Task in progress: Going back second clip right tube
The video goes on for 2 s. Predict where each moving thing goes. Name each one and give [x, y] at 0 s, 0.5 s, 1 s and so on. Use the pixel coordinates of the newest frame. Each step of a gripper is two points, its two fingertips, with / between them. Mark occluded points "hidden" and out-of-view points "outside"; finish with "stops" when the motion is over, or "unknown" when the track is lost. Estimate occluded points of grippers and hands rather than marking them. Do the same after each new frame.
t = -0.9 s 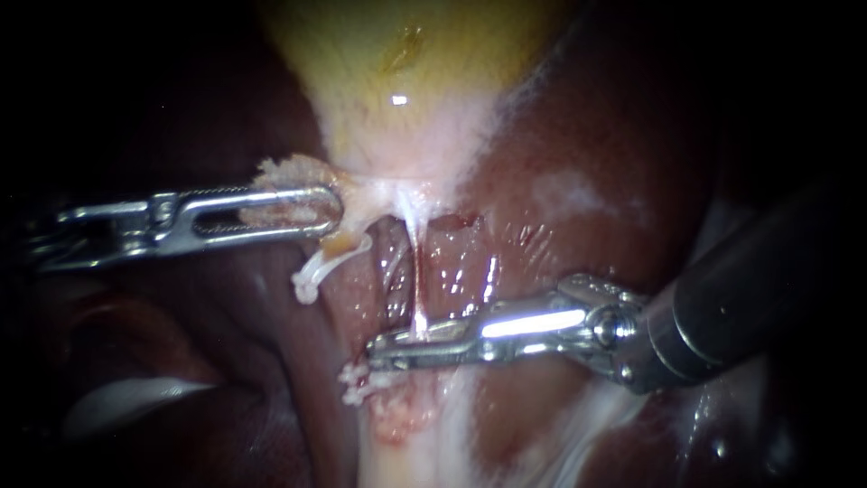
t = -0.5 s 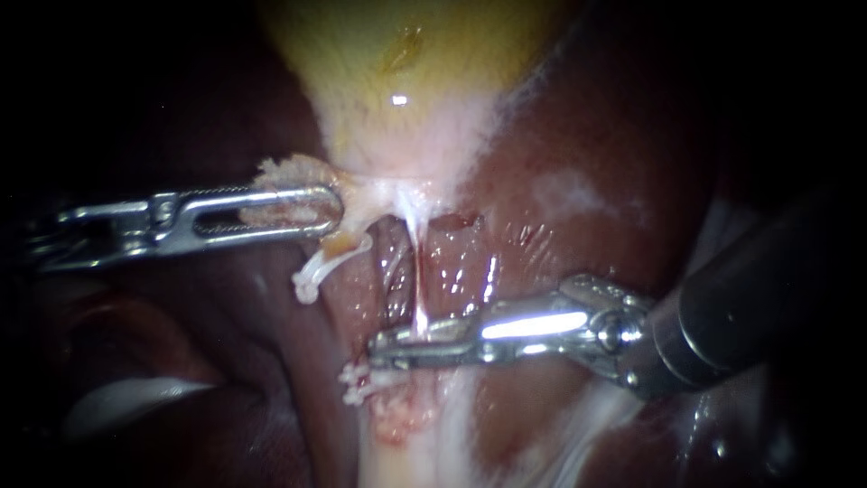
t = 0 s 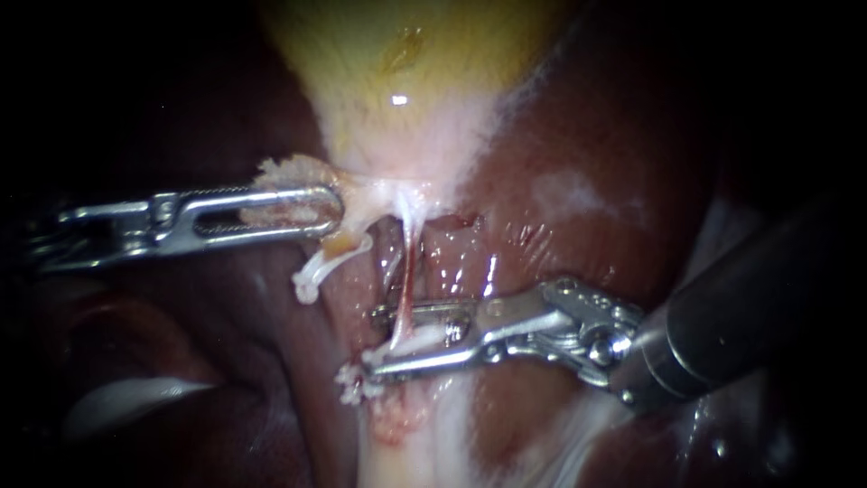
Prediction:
white plastic clip: [410, 340] [419, 333] [427, 325] stops
right gripper: [373, 314]/[367, 370] [381, 304]/[379, 364] [390, 294]/[390, 358] [454, 262]/[455, 338] [517, 230]/[521, 317]

